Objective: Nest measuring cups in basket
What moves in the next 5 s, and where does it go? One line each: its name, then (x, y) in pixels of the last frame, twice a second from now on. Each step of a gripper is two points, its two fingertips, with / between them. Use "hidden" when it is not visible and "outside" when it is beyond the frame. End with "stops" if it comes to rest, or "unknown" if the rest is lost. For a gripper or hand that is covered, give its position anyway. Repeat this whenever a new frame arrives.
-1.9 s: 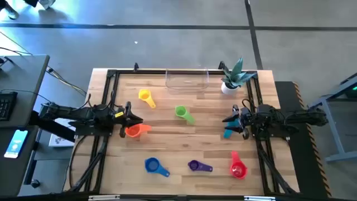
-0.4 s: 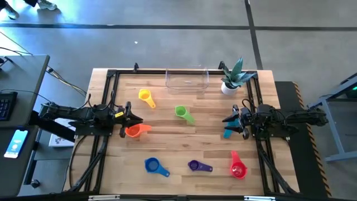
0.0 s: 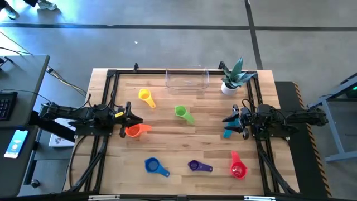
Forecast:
robot's left gripper: (143, 121)/(143, 122) (143, 121)/(143, 122) (143, 121)/(143, 122) (144, 119)/(143, 121) (143, 110)/(143, 111) (142, 107)/(142, 107) (138, 102)/(138, 103) (136, 94)/(136, 96) (137, 89)/(139, 94) (138, 89)/(139, 94) (136, 107)/(137, 111)
robot's right gripper: (224, 128)/(222, 122) (224, 128)/(222, 122) (224, 128)/(222, 122) (224, 128)/(222, 122) (224, 128)/(222, 122) (223, 123)/(222, 118) (222, 120)/(221, 114) (222, 116)/(222, 110) (229, 105)/(229, 100) (243, 91)/(241, 88) (245, 90)/(242, 86)

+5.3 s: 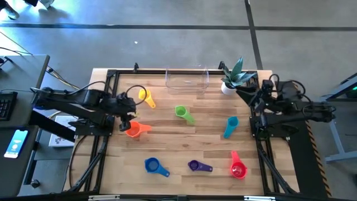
orange measuring cup: (137, 129) (137, 129) (137, 129) (137, 129) (137, 129) (141, 130) (159, 128) (175, 130) (173, 141) stops
robot's left gripper: (135, 112)/(136, 116) (136, 119)/(136, 123) (134, 119)/(134, 123) (135, 119)/(135, 123) (136, 119)/(136, 123) (138, 123)/(138, 123) (155, 122)/(155, 122) (172, 127)/(172, 127) (170, 136)/(170, 136) (167, 136)/(167, 136) (167, 135)/(167, 136)
robot's right gripper: (234, 91)/(233, 87) (222, 98)/(221, 95) (219, 101)/(218, 97) (219, 101)/(218, 97) (219, 101)/(218, 97) (219, 101)/(218, 97) (219, 98)/(219, 95) (219, 96)/(219, 93) (213, 100)/(213, 98) (209, 105)/(210, 102) (209, 106)/(209, 103)

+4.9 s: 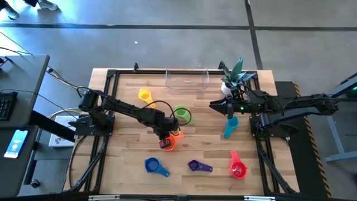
robot's left gripper: (167, 135)/(167, 137) (169, 135)/(170, 138) (169, 128)/(170, 131) (155, 115)/(156, 118) (143, 98)/(145, 101) (139, 95)/(141, 98) (139, 96)/(141, 99) (140, 96)/(142, 99) (140, 96)/(142, 99) (140, 96)/(142, 99) (140, 101)/(142, 104)
robot's right gripper: (209, 106)/(209, 103) (209, 106)/(209, 103) (209, 111)/(209, 108) (212, 121)/(212, 117) (220, 131)/(224, 127) (229, 152)/(233, 147) (241, 166)/(245, 160) (245, 169)/(249, 164) (242, 168)/(247, 163) (240, 169)/(243, 167) (243, 167)/(243, 167)

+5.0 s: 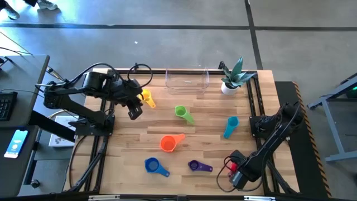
orange measuring cup: (171, 142) (171, 142) (171, 142) (171, 142) (171, 142) (171, 142) (171, 142) (173, 143) (177, 143) (181, 144) (181, 144)
red measuring cup: (237, 165) (228, 162) (213, 155) (197, 145) (192, 136) (203, 132) (205, 129) (203, 129) (202, 131) (201, 132) (195, 136)
robot's left gripper: (140, 101)/(142, 104) (140, 109)/(141, 112) (145, 118)/(145, 122) (148, 122)/(147, 125) (146, 127)/(145, 130) (153, 132)/(153, 136) (157, 136)/(156, 139) (159, 141)/(158, 144) (166, 144)/(165, 147) (172, 147)/(170, 150) (164, 142)/(162, 145)
robot's right gripper: (243, 167)/(243, 167) (234, 164)/(235, 164) (219, 157)/(219, 157) (202, 148)/(202, 148) (194, 141)/(194, 141) (210, 135)/(210, 135) (211, 132)/(211, 132) (210, 132)/(210, 132) (210, 132)/(210, 132) (207, 137)/(207, 137) (195, 143)/(195, 143)

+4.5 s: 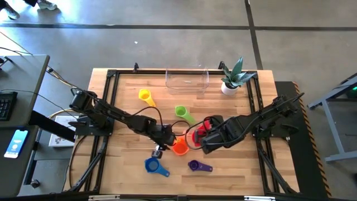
red measuring cup: (201, 132) (195, 136) (189, 140) (182, 143) stops
robot's left gripper: (172, 147)/(170, 150) (164, 142)/(162, 145) (159, 129)/(158, 132) (158, 126)/(158, 130) stops
robot's right gripper: (207, 137)/(207, 137) (195, 143)/(195, 143) (186, 147)/(186, 147) (187, 146)/(187, 146) (188, 147)/(188, 147) (188, 147)/(188, 147) (187, 147)/(188, 147) (187, 146)/(189, 145) (190, 140)/(193, 140) (190, 139)/(192, 139) (188, 137)/(190, 137)

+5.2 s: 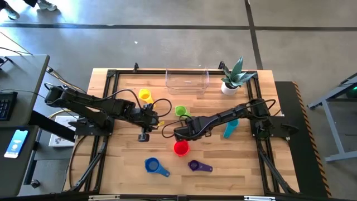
robot's left gripper: (158, 125)/(157, 128) (148, 122)/(148, 125) (137, 119)/(137, 122) (133, 107)/(134, 110) (132, 91)/(134, 94) (135, 82)/(137, 84) (137, 83)/(140, 85) (137, 88)/(140, 90) (137, 91)/(140, 92) (138, 93)/(141, 94) (140, 93)/(140, 93)
robot's right gripper: (190, 137)/(192, 136) (185, 137)/(188, 136) (165, 137)/(168, 136) (158, 129)/(161, 126) (157, 125)/(160, 122) (164, 117)/(166, 113) (171, 111)/(174, 107) (172, 102)/(175, 99) stops

